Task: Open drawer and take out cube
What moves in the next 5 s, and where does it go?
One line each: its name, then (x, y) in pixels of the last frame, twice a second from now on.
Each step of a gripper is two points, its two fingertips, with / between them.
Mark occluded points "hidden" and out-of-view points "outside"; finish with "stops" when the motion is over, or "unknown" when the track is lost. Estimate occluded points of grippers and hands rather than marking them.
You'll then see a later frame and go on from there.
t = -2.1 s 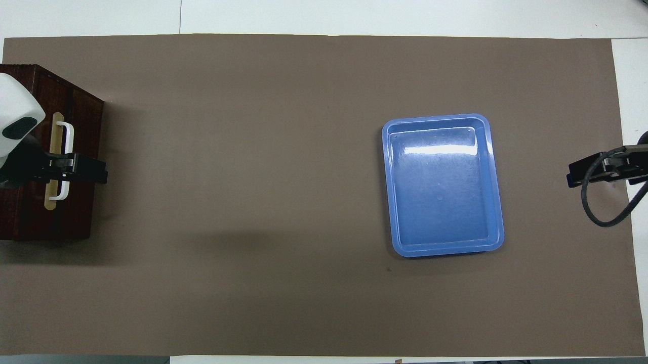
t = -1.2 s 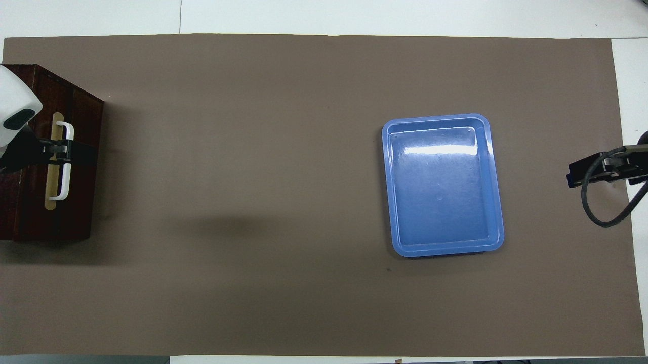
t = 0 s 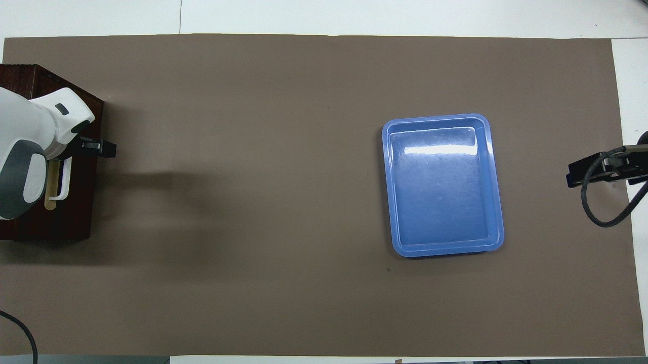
wooden drawer with white handle: (49, 158) (54, 158) (67, 157) (75, 158) stops
robot's left gripper: (110, 155)/(66, 151) (123, 158)/(80, 152) (159, 163)/(117, 153) (174, 166)/(134, 155) (160, 160)/(115, 148) (115, 142)/(62, 140) (49, 143)/outside (61, 150)/(18, 179) (67, 141)/(43, 181) (73, 135)/(62, 177) (88, 135)/(77, 176)
robot's right gripper: (629, 177)/(572, 180) (628, 177)/(572, 180) (628, 177)/(572, 180) (628, 177)/(571, 180) (627, 178)/(571, 181) (620, 189)/(564, 187) (590, 209)/(537, 198) (545, 224)/(499, 200) (485, 226)/(451, 191) (458, 228)/(430, 189) (429, 217)/(406, 177)

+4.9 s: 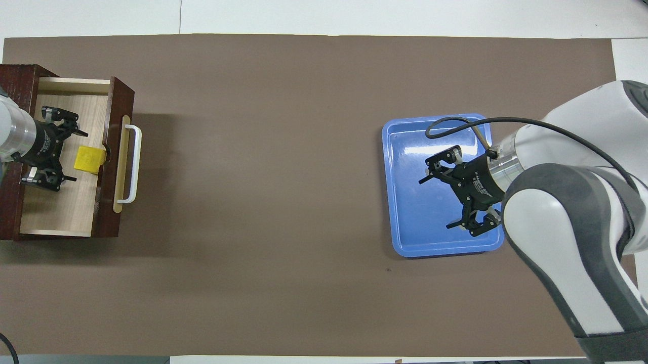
yellow cube: (90, 160) (90, 160) (90, 160) (89, 161) (74, 145) (162, 138) (226, 143) (253, 150) (259, 155) (264, 157) (267, 159)
robot's left gripper: (86, 135)/(76, 176) (89, 138)/(78, 178) (91, 142)/(81, 180) (89, 149)/(83, 172) (69, 133)/(61, 158) (180, 125)/(181, 152) (238, 137)/(240, 163) (245, 141)/(248, 166) (252, 145)/(254, 170) (255, 145)/(257, 171) (257, 147)/(259, 173)
robot's right gripper: (433, 218)/(410, 177) (412, 212)/(393, 170) (404, 210)/(386, 168) (392, 200)/(377, 158) (389, 200)/(375, 157) (364, 196)/(354, 152) (323, 194)/(314, 151) (292, 181)/(284, 139) (282, 187)/(273, 145) (278, 189)/(270, 147) (277, 188)/(269, 148)

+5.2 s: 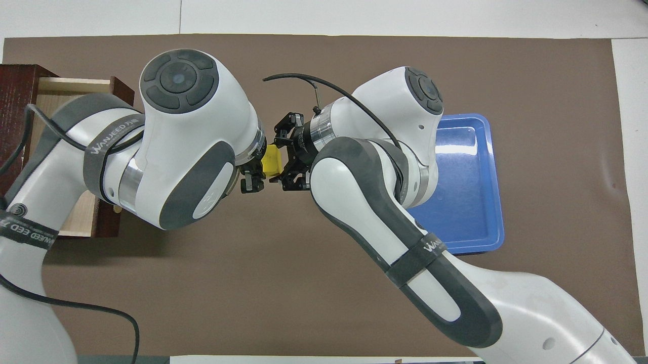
wooden drawer with white handle: (78, 158) (78, 158) (78, 158) (78, 158) (78, 158) (78, 158) (78, 158) (76, 158) (68, 158) (59, 158) (51, 158)
yellow cube: (268, 160) (269, 160) (270, 158) (276, 150) (300, 140) (381, 117) (418, 135) (445, 167) (455, 183) (440, 197) (417, 209)
robot's left gripper: (258, 149)/(260, 174) (258, 149)/(261, 174) (259, 148)/(261, 173) (255, 137)/(259, 181) (236, 136)/(236, 180) (185, 145)/(179, 187) (156, 152)/(148, 192) (128, 144)/(116, 183) (112, 142)/(96, 181) (79, 133)/(66, 172) (65, 134)/(53, 174)
robot's right gripper: (274, 180)/(269, 150) (274, 175)/(270, 150) (274, 175)/(271, 150) (284, 166)/(281, 141) (301, 152)/(300, 128) (383, 130)/(381, 106) (422, 151)/(418, 129) (451, 183)/(445, 162) (458, 201)/(452, 180) (440, 213)/(434, 192) (417, 221)/(412, 200)

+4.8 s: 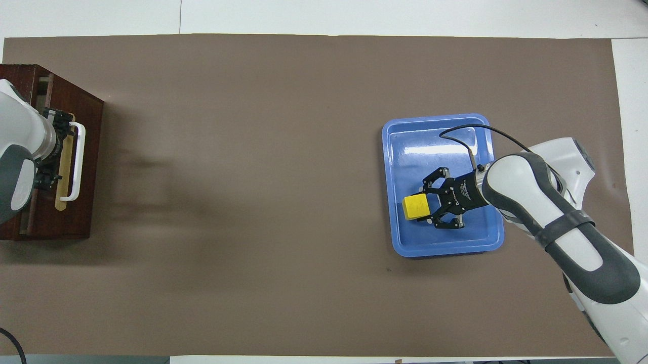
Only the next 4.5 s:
robot's left gripper: (69, 133)/(57, 174) (58, 134)/(47, 174) (57, 133)/(45, 173) (111, 114)/(97, 155) (154, 123)/(121, 156) (138, 150)/(87, 167) (81, 165)/(24, 177) (93, 164)/(37, 174) (80, 166)/(21, 170) (90, 177)/(32, 179)
robot's right gripper: (419, 216)/(413, 196) (418, 224)/(413, 204) (418, 225)/(413, 205) (424, 231)/(415, 196) (453, 205)/(436, 168) (532, 176)/(494, 155) (600, 167)/(546, 166) (618, 182)/(561, 183) (618, 173)/(562, 172) (631, 174)/(572, 175)

